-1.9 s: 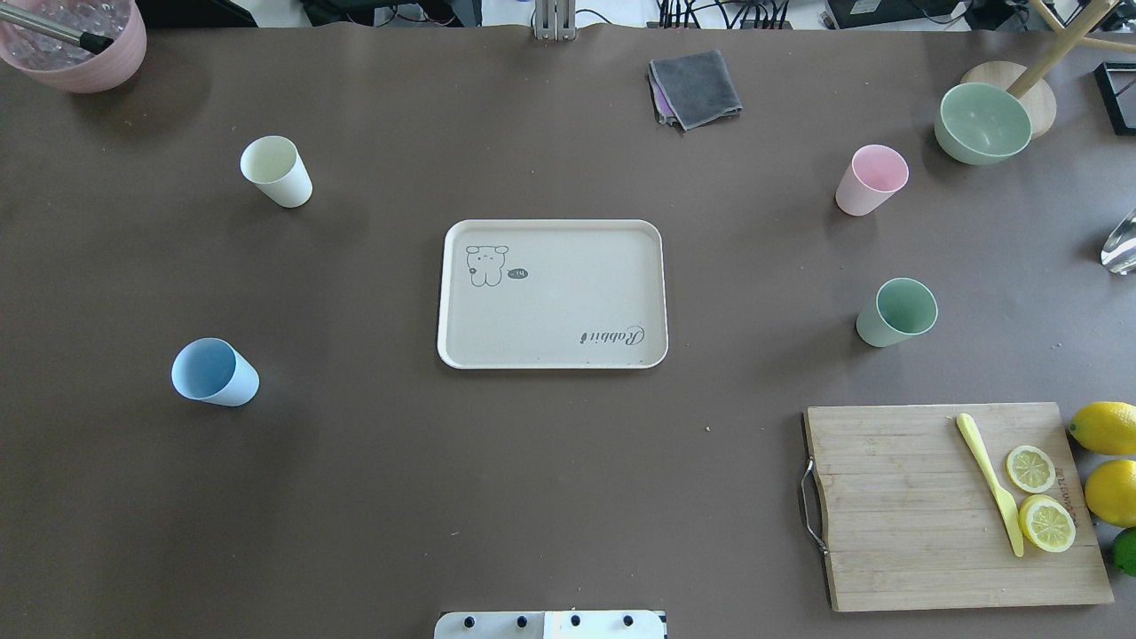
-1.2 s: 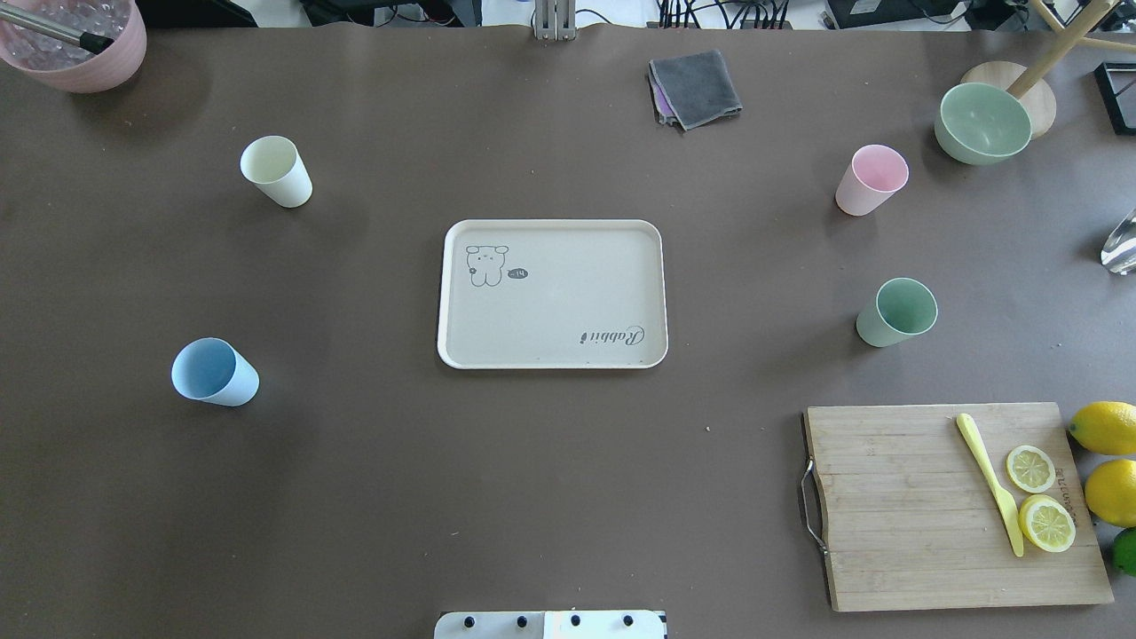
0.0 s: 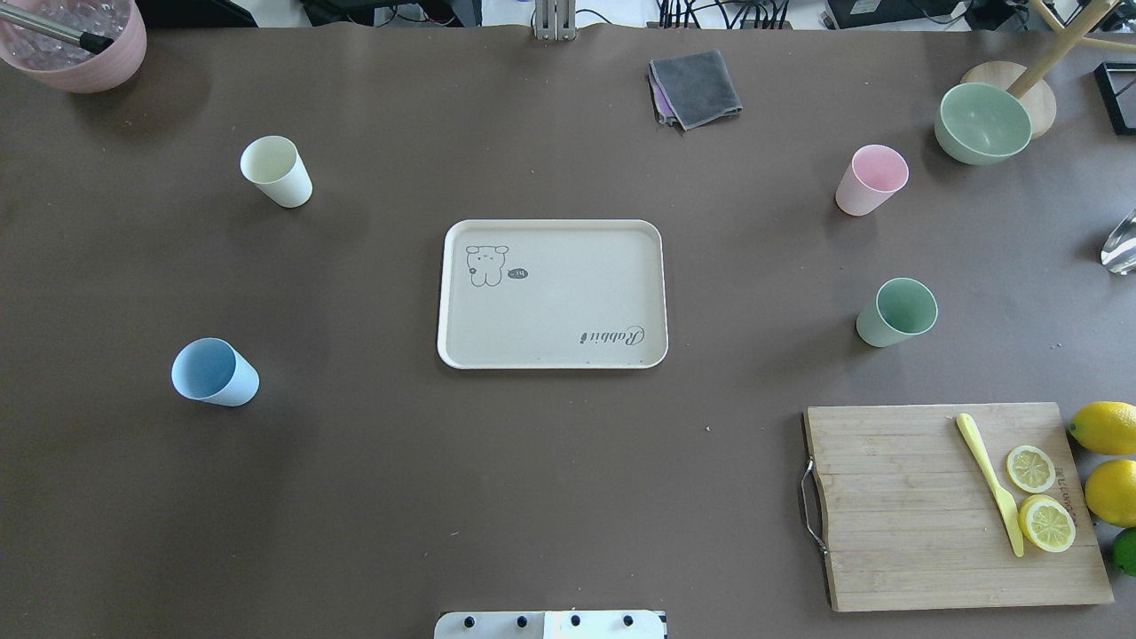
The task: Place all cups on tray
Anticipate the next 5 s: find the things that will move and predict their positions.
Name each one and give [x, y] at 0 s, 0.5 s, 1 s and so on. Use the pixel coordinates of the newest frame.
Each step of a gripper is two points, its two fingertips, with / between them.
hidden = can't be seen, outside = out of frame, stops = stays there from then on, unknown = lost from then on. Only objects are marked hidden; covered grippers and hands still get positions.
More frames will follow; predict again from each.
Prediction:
blue cup: [215, 373] [215, 373] [215, 373] [215, 373] [215, 373] [215, 373] [215, 373] [215, 373] [215, 373] [215, 373] [262, 350]
robot's left gripper: outside outside outside outside outside outside outside [64, 334]/[133, 335] [123, 345]/[186, 348] [148, 359]/[201, 360] [197, 369]/[203, 369]
robot's right gripper: outside outside outside outside outside outside outside [1088, 262]/outside [1060, 266]/[1121, 248] [1044, 269]/[1102, 251] [1011, 262]/[1068, 247]

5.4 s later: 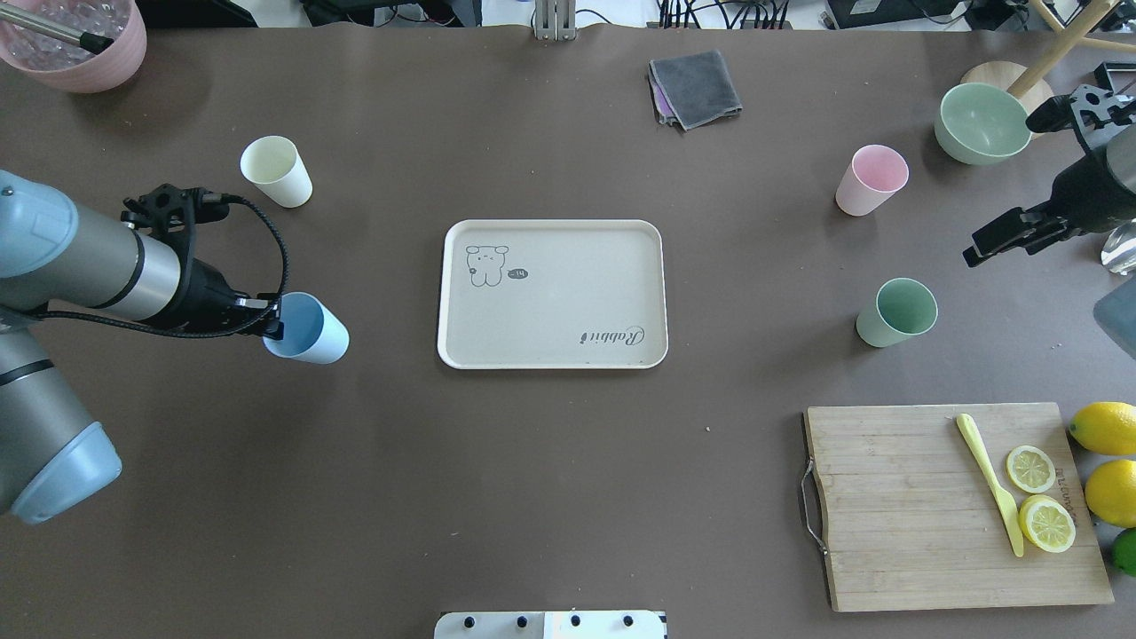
blue cup: [305, 328] [424, 296] [449, 301] [462, 311] stops
green cup: [896, 312] [896, 312] [898, 314] [899, 315] [856, 282] [769, 255] [646, 284] [628, 307] stops
robot's left gripper: [274, 332]/[276, 332] [399, 294]/[401, 294] [435, 304]/[437, 304] [437, 310]/[444, 309] [366, 271]/[435, 262] [229, 246]/[305, 249] [116, 225]/[194, 238] [110, 224]/[187, 235] [118, 181]/[194, 186] [173, 147]/[239, 146] [200, 169]/[259, 167]
robot's right gripper: [969, 259]/[1026, 247] [921, 286]/[978, 274] [908, 308]/[958, 295] [918, 310]/[936, 305] [910, 293]/[912, 292] [793, 242]/[796, 242] [669, 285]/[671, 285] [653, 302]/[658, 302] [644, 267]/[689, 268] [730, 183]/[800, 184] [773, 162]/[843, 164]

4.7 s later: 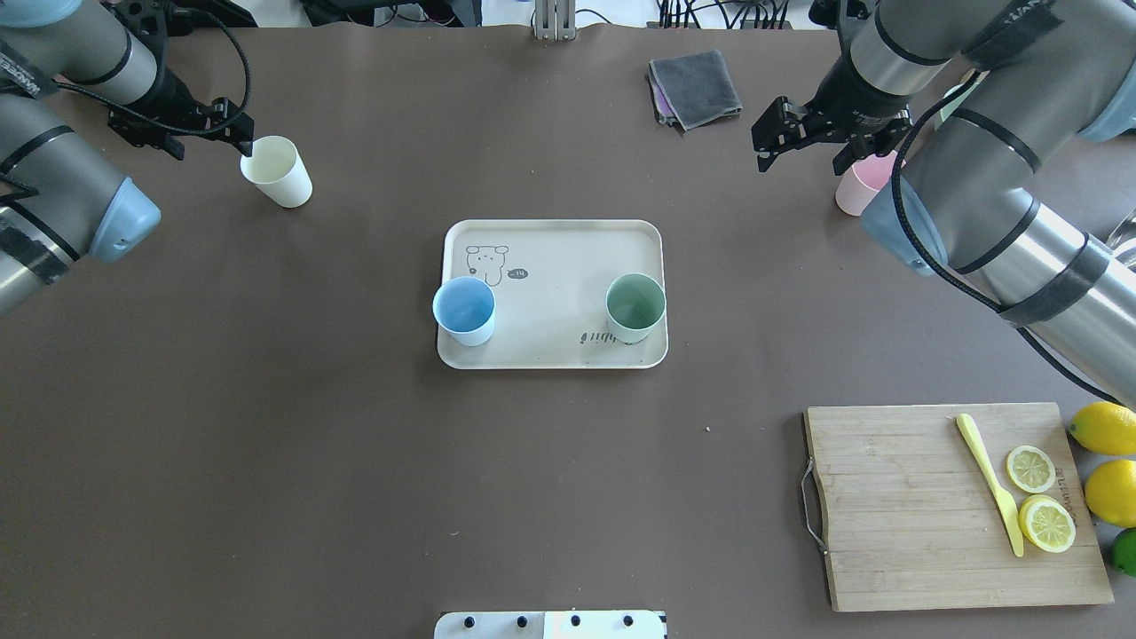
cream cup: [277, 170] [277, 170] [294, 169] [393, 167] [453, 194] [484, 233] [490, 243] stops
pink cup: [872, 179] [872, 179] [872, 179] [872, 179] [872, 179] [872, 179] [872, 179] [874, 184] [835, 180] [785, 174] [738, 179]
robot's left gripper: [183, 153]/[246, 152] [210, 179]/[266, 177] [259, 172]/[277, 171] [368, 154]/[369, 154] [451, 223]/[453, 223] [458, 243]/[472, 241] [428, 235]/[491, 223] [395, 198]/[465, 185] [354, 189]/[426, 177] [226, 174]/[300, 167] [41, 161]/[116, 167]
robot's right gripper: [759, 169]/[829, 170] [777, 159]/[847, 161] [789, 151]/[859, 154] [863, 133]/[933, 133] [921, 137]/[991, 134] [920, 149]/[988, 147] [898, 170]/[961, 170] [893, 192]/[936, 191] [895, 190]/[901, 190] [819, 161]/[823, 162] [674, 237]/[677, 238]

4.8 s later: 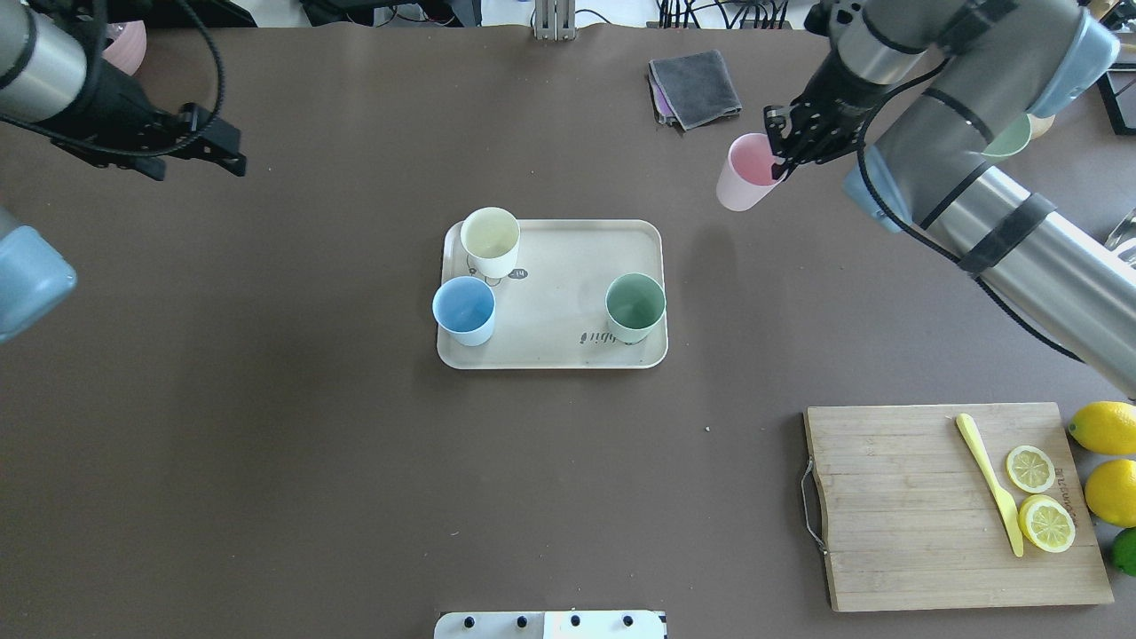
pink cup: [751, 170] [709, 198] [667, 225] [625, 253] stops
robot's left gripper: [83, 165]/[158, 168] [9, 158]/[86, 166] [8, 158]/[85, 166] outside/[60, 178] outside outside outside stops
robot's right gripper: [709, 212]/[712, 213] [650, 260]/[653, 260] [636, 249]/[654, 251] [693, 173]/[755, 183] [915, 164]/[980, 166] outside outside outside outside outside outside

